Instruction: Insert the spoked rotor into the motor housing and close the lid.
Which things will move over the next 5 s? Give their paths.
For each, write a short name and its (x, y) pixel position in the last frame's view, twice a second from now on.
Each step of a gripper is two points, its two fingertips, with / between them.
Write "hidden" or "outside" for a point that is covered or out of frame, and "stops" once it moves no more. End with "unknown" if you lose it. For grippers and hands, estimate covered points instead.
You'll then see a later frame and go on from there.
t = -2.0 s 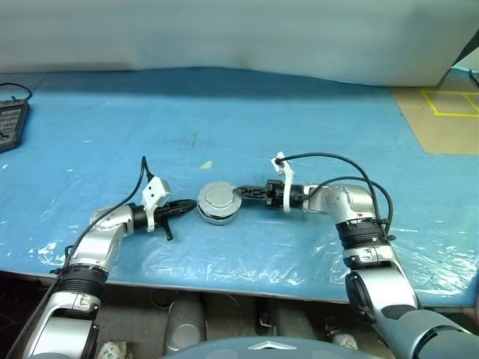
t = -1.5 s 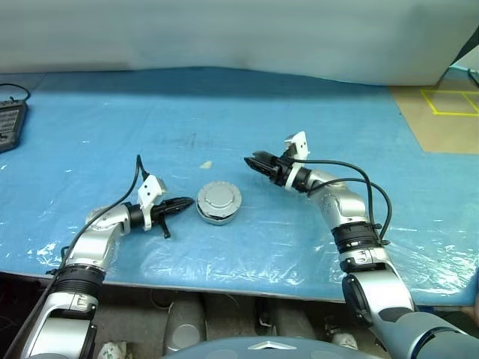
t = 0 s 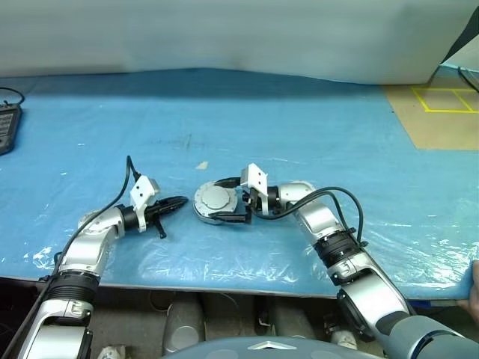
left gripper: (189, 200)/(186, 197) (186, 198)/(184, 196) (186, 198)/(184, 196) (186, 198)/(184, 196) (186, 198)/(184, 196) (186, 198)/(184, 196) (186, 198)/(184, 196) (186, 198)/(184, 196) (187, 197)/(185, 195) (195, 189)/(192, 187) (200, 197)/(197, 194)

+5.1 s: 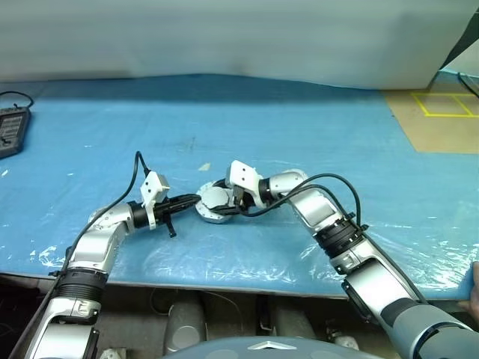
round silver lid: (216, 199) (218, 197) (218, 197) (218, 197) (217, 197) (215, 199) (216, 193) (229, 165) (229, 136) (223, 132) (218, 138)
silver motor housing: (216, 204) (219, 203) (219, 203) (219, 203) (218, 203) (215, 202) (217, 197) (229, 170) (230, 141) (224, 137) (219, 143)
left gripper: (201, 198)/(198, 195) (201, 196)/(198, 194) (201, 196)/(198, 193) (201, 195)/(198, 193) (201, 194)/(198, 192) (200, 192)/(197, 190) (196, 182)/(193, 180) (192, 165)/(188, 165) (197, 151)/(195, 154) (205, 146)/(203, 151) (210, 144)/(206, 151)
right gripper: (210, 209)/(213, 185) (218, 188)/(229, 162) (228, 181)/(241, 169) (231, 192)/(236, 194) (229, 199)/(233, 202) (231, 197)/(234, 201) (233, 190)/(236, 195) (244, 167)/(246, 172) (246, 140)/(247, 147) (240, 139)/(242, 146) (234, 144)/(237, 151)

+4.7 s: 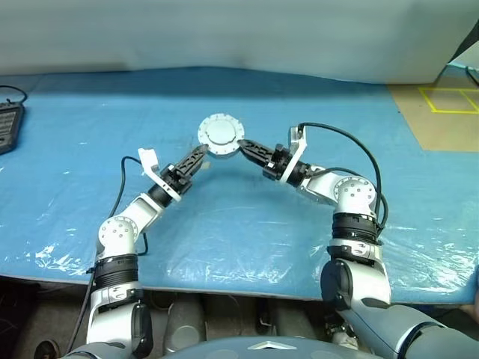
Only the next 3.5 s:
round silver lid: (221, 133) (216, 142) (211, 151) (195, 156) (163, 142) (153, 141) (149, 143) (147, 144)
silver motor housing: (222, 138) (217, 146) (212, 154) (195, 159) (165, 147) (154, 146) (151, 148) (149, 149)
left gripper: (208, 144)/(205, 150) (211, 144)/(207, 152) (213, 144)/(210, 154) (200, 144)/(198, 154) (167, 132)/(166, 143) (135, 131)/(121, 145) (173, 151)/(153, 146) (208, 173)/(190, 153)
right gripper: (237, 141)/(239, 147) (232, 146)/(236, 153) (227, 152)/(233, 159) (233, 149)/(237, 155) (237, 147)/(239, 152) (237, 149)/(239, 154) (253, 149)/(261, 147) (274, 161)/(288, 147)

